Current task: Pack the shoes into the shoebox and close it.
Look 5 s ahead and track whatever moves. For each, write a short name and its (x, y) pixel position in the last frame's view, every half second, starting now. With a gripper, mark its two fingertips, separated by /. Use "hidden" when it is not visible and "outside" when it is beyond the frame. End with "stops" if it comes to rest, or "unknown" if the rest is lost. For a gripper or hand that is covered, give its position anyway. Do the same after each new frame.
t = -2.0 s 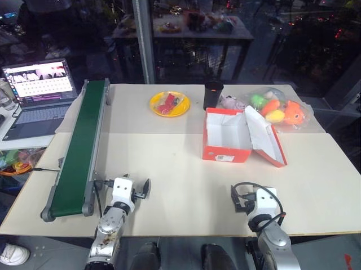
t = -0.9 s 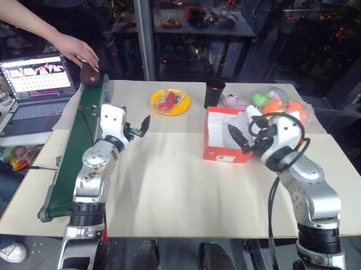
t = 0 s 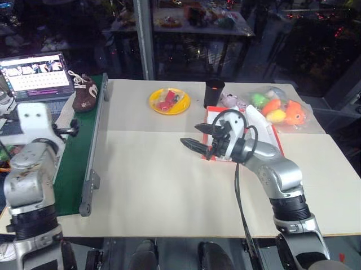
brown child's shoe with pink laces: (85, 94) (81, 110) (75, 129) (90, 105) (188, 82) (195, 84) (205, 78) (238, 117) (234, 127) (229, 130) (228, 130)
left gripper: (45, 115)/(74, 120) (37, 121)/(66, 124) (63, 127)/(77, 137) (77, 105)/(90, 114) (182, 87)/(186, 109) (188, 88)/(191, 111) (172, 83)/(195, 86) (151, 97)/(172, 98) (149, 104)/(171, 108) (139, 108)/(162, 114) (113, 119)/(137, 124)
right gripper: (180, 140)/(195, 127) (178, 142)/(192, 127) (180, 146)/(195, 131) (177, 140)/(192, 128) (191, 93)/(200, 89) (195, 93)/(203, 90) (209, 87)/(217, 86) (244, 121)/(247, 114) (240, 133)/(239, 118) (226, 120)/(221, 109) (205, 131)/(206, 117)

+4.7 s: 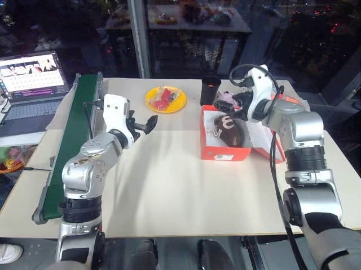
brown child's shoe with pink laces: hidden hidden (88, 84) (85, 97) (83, 112) (79, 128) (107, 112) (162, 83) (191, 85) (200, 89) (225, 112)
left gripper: (134, 110)/(157, 115) (99, 125)/(124, 129) (75, 133)/(102, 137) (62, 134)/(89, 137) (53, 137)/(77, 141) (66, 137)/(83, 143) (95, 118)/(113, 126) (148, 93)/(170, 101) (176, 95)/(198, 104) (182, 100)/(206, 110) (162, 114)/(179, 129)
right gripper: (220, 116)/(214, 102) (195, 141)/(200, 127) (180, 157)/(192, 143) (177, 158)/(189, 143) (174, 157)/(186, 140) (176, 157)/(188, 139) (179, 128)/(191, 118) (186, 86)/(198, 88) (196, 88)/(205, 87) (206, 89)/(213, 87) (227, 111)/(231, 105)

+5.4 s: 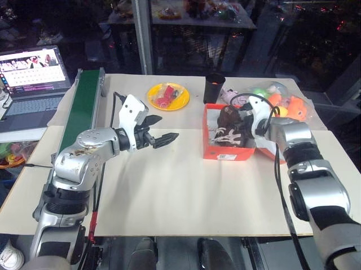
brown child's shoe with pink laces: (232, 132) (240, 137) (241, 152) (239, 164) (241, 168) (241, 168) (241, 168) (241, 168) (241, 168) (234, 165) (223, 163)
brown child's shoe with pink laces: (230, 128) (231, 141) (240, 167) (240, 181) (240, 186) (240, 186) (240, 186) (240, 186) (240, 186) (232, 183) (220, 180)
red shoebox with hinged lid: (240, 134) (240, 140) (248, 159) (246, 169) (248, 174) (248, 174) (248, 174) (247, 174) (247, 174) (239, 172) (229, 169)
left gripper: (162, 118)/(179, 134) (164, 121)/(181, 136) (166, 122)/(183, 137) (165, 122)/(183, 137) (165, 122)/(183, 137) (171, 125)/(186, 142) (179, 131)/(191, 150) (182, 133)/(192, 154) (184, 135)/(193, 157) stops
right gripper: (233, 128)/(235, 120) (232, 141)/(235, 132) (235, 159)/(237, 152) (237, 170)/(241, 164) (232, 184)/(230, 177) (238, 167)/(241, 156) (250, 147)/(258, 138) (267, 161)/(274, 154) (283, 176)/(290, 169) (274, 174)/(280, 168) (263, 176)/(268, 172)

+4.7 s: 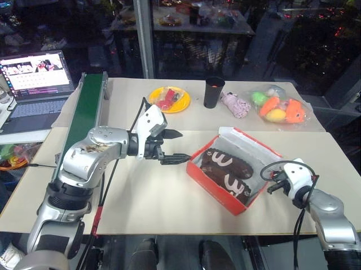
brown child's shoe with pink laces: (228, 164) (220, 162) (218, 161) (218, 161) (218, 161) hidden hidden hidden hidden hidden hidden
brown child's shoe with pink laces: (226, 181) (216, 179) (214, 179) (214, 179) (214, 179) hidden hidden hidden hidden hidden hidden
red shoebox with hinged lid: (234, 170) (226, 169) (226, 165) (228, 160) (230, 156) (219, 164) (213, 170) stops
left gripper: (183, 135)/(191, 157) (183, 135)/(192, 157) (183, 133)/(191, 155) (182, 131)/(191, 153) (182, 129)/(191, 151) (179, 130)/(188, 152) (176, 130)/(186, 152) (175, 132)/(186, 153) (171, 137)/(185, 153) (159, 157)/(175, 169) (151, 169)/(169, 179)
right gripper: (267, 172)/(273, 167) (260, 180)/(265, 175) (264, 170)/(269, 166) (271, 157)/(276, 152) (277, 143)/(282, 139) (250, 146)/(255, 143) (217, 154)/(222, 152) (203, 160)/(208, 156) (231, 161)/(245, 154) (249, 177)/(270, 172) (246, 188)/(266, 183)

